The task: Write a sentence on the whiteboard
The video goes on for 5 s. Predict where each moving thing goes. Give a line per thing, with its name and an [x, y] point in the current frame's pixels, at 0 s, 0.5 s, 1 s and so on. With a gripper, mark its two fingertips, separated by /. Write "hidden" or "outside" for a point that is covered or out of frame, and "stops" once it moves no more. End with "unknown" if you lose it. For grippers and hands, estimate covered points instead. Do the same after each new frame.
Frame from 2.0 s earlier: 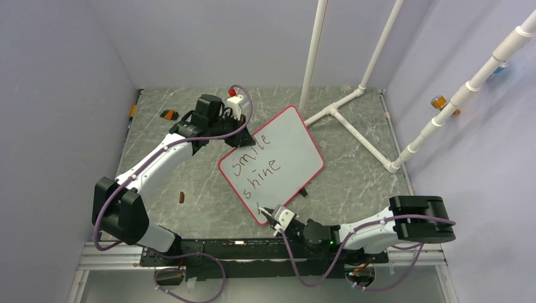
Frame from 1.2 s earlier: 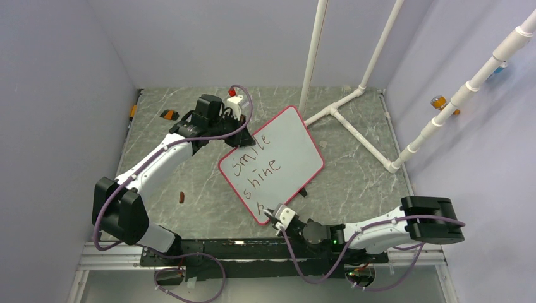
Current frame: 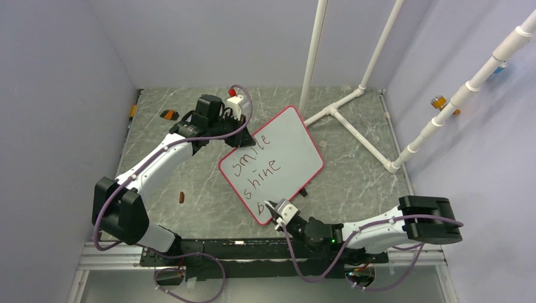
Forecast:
white marker with red end: [274, 211] [274, 210] [275, 211] [274, 214] [274, 212] [274, 208] [275, 205] [279, 201] [283, 200] stops
robot's right gripper: [266, 203]/[268, 201] [265, 202]/[267, 200] [267, 205]/[268, 203] [266, 209]/[268, 207] [265, 206]/[267, 204] [266, 201]/[268, 199] [265, 196]/[267, 194] [270, 193]/[272, 191] [274, 192]/[276, 190] stops

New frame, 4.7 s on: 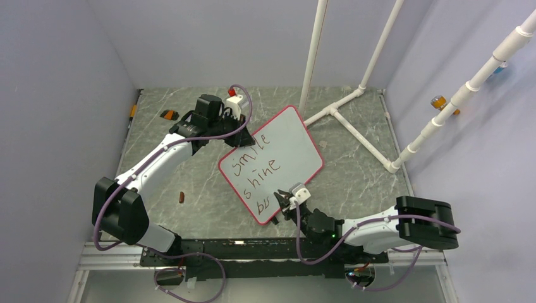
red-framed whiteboard: [271, 164] [271, 164] [271, 164] [271, 164] [271, 164] [267, 162] [264, 161] [263, 161] stops
white marker with red end: [285, 199] [288, 200] [286, 197] [286, 194] [286, 192] [289, 187] [292, 182] [290, 179] [287, 179] stops
robot's left gripper: [252, 141]/[253, 141] [252, 141]/[253, 141] [252, 141]/[253, 141] [252, 141]/[253, 141] [252, 141]/[253, 141] [247, 139]/[248, 140] [244, 140]/[245, 140] stops
robot's right gripper: [274, 192]/[276, 190] [278, 196]/[280, 195] [275, 191]/[278, 189] [275, 183]/[277, 182] [274, 186]/[276, 185] [277, 182]/[279, 181] [283, 173]/[285, 172] [281, 176]/[283, 175] [277, 173]/[279, 173] [274, 175]/[276, 175] [276, 177]/[278, 177]

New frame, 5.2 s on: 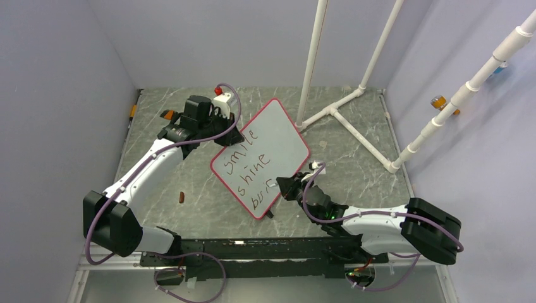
robot's right gripper: [278, 177]/[280, 177] [279, 174]/[281, 174] [277, 167]/[279, 167] [276, 166]/[278, 166] [280, 178]/[282, 178] [279, 179]/[281, 179] [291, 173]/[292, 173] [284, 172]/[286, 171] [281, 168]/[283, 168] [276, 159]/[278, 159] [280, 163]/[282, 163]

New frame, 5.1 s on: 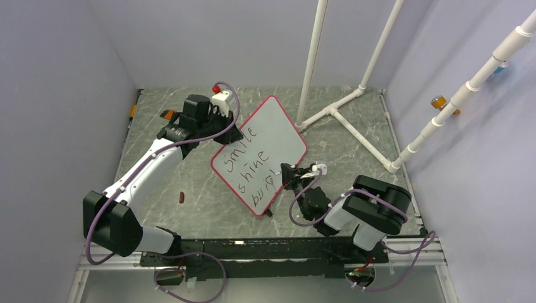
white marker with red end: [287, 170] [286, 168] [281, 162] [284, 161] [287, 167] [285, 167] [278, 161] [276, 157] [280, 156] [287, 153] [290, 152]
robot's right gripper: [281, 164]/[283, 164] [280, 163]/[282, 163] [275, 156]/[277, 155] [278, 153]/[280, 153] [282, 162]/[284, 162] [279, 161]/[281, 160] [271, 153]/[273, 153] [268, 149]/[270, 149] [271, 154]/[274, 154] [276, 151]/[278, 151] [285, 144]/[287, 144]

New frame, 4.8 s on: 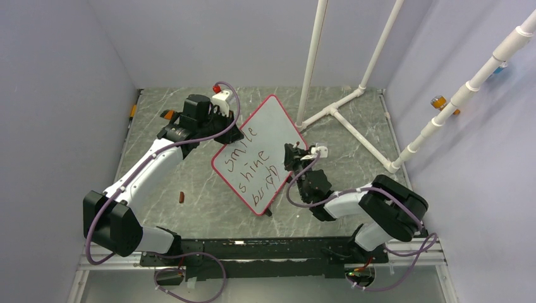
white marker with red end: [291, 151] [288, 153] [288, 151] [289, 147] [286, 147] [286, 148] [286, 148] [288, 147] [301, 145] [306, 151] [312, 154]
robot's left gripper: [241, 135]/[242, 135] [241, 135]/[242, 135] [241, 135]/[242, 135] [241, 135]/[242, 135] [241, 135]/[242, 135] [241, 135]/[242, 135] [241, 135]/[242, 135] [241, 135]/[242, 135] [240, 137]/[240, 137] [236, 145]/[237, 145] [240, 141]/[241, 142]
robot's right gripper: [285, 144]/[287, 144] [280, 145]/[283, 145] [283, 142]/[285, 142] [283, 138]/[285, 138] [281, 136]/[283, 136] [281, 142]/[283, 142] [282, 147]/[284, 147] [283, 136]/[285, 136] [297, 134]/[299, 134] [301, 140]/[303, 140] [305, 142]/[307, 143]

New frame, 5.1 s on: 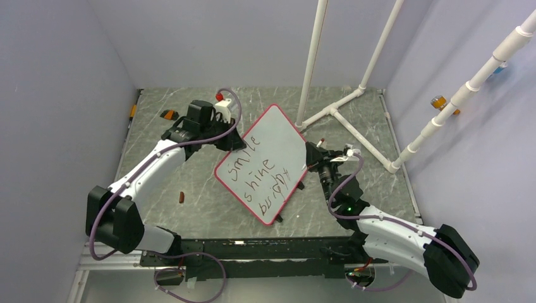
white marker with red end: [313, 154] [315, 154] [315, 154] [314, 155] [312, 153] [309, 148] [303, 144] [298, 143] [295, 143] [292, 144] [287, 145]
robot's left gripper: [244, 146]/[245, 146] [244, 151]/[245, 151] [242, 154]/[243, 154] [236, 157]/[241, 159] [229, 156]/[244, 161] [236, 144]/[252, 157] [266, 142]/[276, 157] [283, 148]/[289, 163] [291, 150]/[292, 156] [291, 159]/[291, 159] [272, 154]/[272, 154]
robot's right gripper: [307, 142]/[309, 142] [310, 142]/[312, 142] [309, 142]/[311, 142] [309, 143]/[311, 144] [309, 143]/[311, 144] [302, 134]/[304, 134] [294, 131]/[296, 131] [286, 132]/[287, 131] [284, 133]/[285, 132] [283, 139]/[284, 138] [282, 136]/[289, 131]

